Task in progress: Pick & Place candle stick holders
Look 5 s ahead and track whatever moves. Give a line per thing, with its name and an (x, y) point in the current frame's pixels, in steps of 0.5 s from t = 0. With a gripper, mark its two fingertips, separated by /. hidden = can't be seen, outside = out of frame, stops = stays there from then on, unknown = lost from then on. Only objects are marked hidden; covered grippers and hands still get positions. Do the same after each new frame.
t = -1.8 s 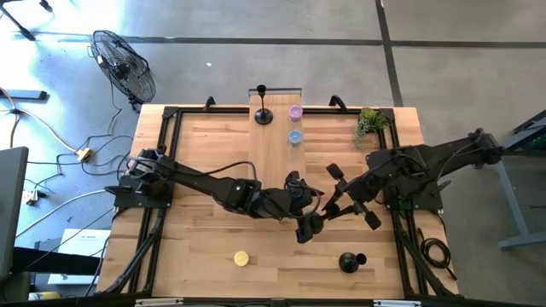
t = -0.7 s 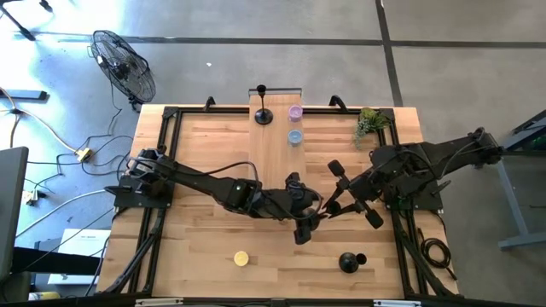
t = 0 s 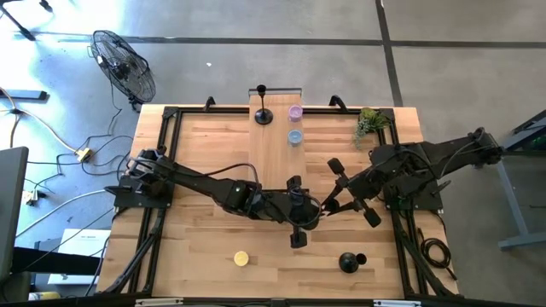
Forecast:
black candlestick holder: (318, 214) (318, 210) (316, 198) (307, 170) (284, 136) (266, 102) (257, 76) (250, 54) (261, 57) (271, 61) (258, 74)
robot's left gripper: (325, 210)/(325, 211) (324, 207)/(324, 208) (326, 198)/(326, 199) (317, 170)/(317, 171) (289, 131)/(289, 131) (272, 96)/(272, 97) (259, 72)/(259, 72) (256, 53)/(256, 53) (265, 49)/(265, 49) (278, 61)/(278, 61) (263, 73)/(263, 73)
robot's right gripper: (326, 215)/(322, 208) (336, 213)/(324, 193) (389, 188)/(375, 165) (404, 190)/(387, 169) (414, 199)/(393, 180) (412, 199)/(392, 180) (399, 193)/(383, 173) (383, 197)/(369, 177) (377, 199)/(362, 179) stops

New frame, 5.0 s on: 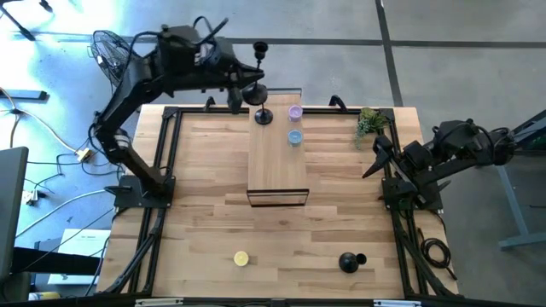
black candlestick holder: (258, 74) (210, 63) (199, 73) (188, 82) (177, 92) (203, 108) (228, 115) (240, 121) (251, 125) (257, 127) (258, 128)
robot's left gripper: (263, 73)/(263, 73) (218, 62)/(219, 62) (174, 60)/(174, 60) (158, 67)/(158, 67) (184, 89)/(184, 89) (210, 106)/(210, 107) (237, 117)/(237, 117) (244, 118)/(244, 118) (257, 122)/(257, 123) (265, 127)/(265, 127) (265, 122)/(265, 122)
robot's right gripper: (377, 199)/(362, 179) (377, 199)/(362, 179) (377, 199)/(362, 179) (376, 197)/(361, 177) (368, 198)/(355, 178) stops

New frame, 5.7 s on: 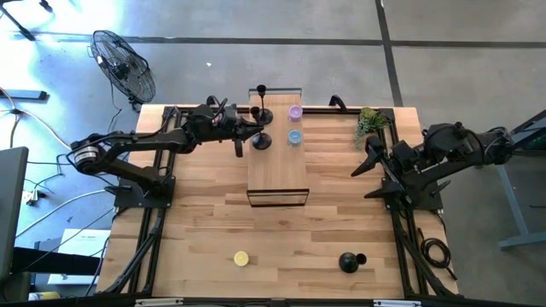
robot's left gripper: (264, 127)/(264, 128) (265, 128)/(265, 129) (269, 132)/(269, 132) (269, 135)/(269, 137) (269, 132)/(269, 134) (269, 132)/(270, 134) (269, 130)/(270, 137) (269, 128)/(270, 141) (263, 132)/(263, 145) (245, 136)/(246, 148) (239, 156)/(236, 172)

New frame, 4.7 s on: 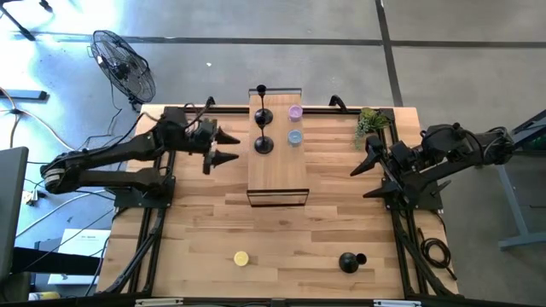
robot's left gripper: (241, 143)/(240, 156) (239, 167)/(236, 183) (238, 189)/(236, 205) (244, 216)/(244, 232) (229, 230)/(238, 246) (219, 241)/(235, 251) (231, 246)/(247, 256) (232, 246)/(248, 254) (231, 256)/(247, 263) (232, 258)/(246, 267) (235, 255)/(249, 263)
robot's right gripper: (362, 196)/(350, 176) (365, 201)/(352, 182) (364, 219)/(348, 201) (377, 238)/(358, 220) (382, 243)/(362, 225) stops

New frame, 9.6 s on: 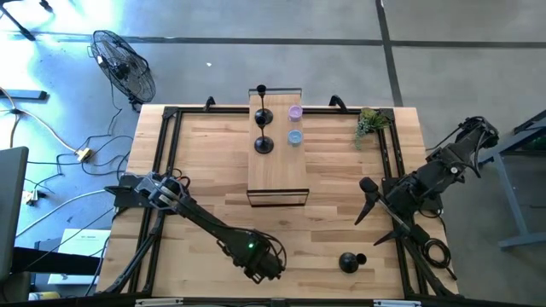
robot's left gripper: (233, 254)/(245, 266) (233, 253)/(245, 264) (236, 253)/(249, 264) (248, 261)/(260, 272) (246, 265)/(260, 274) (243, 267)/(257, 274) (240, 267)/(255, 274) (237, 268)/(252, 275) stops

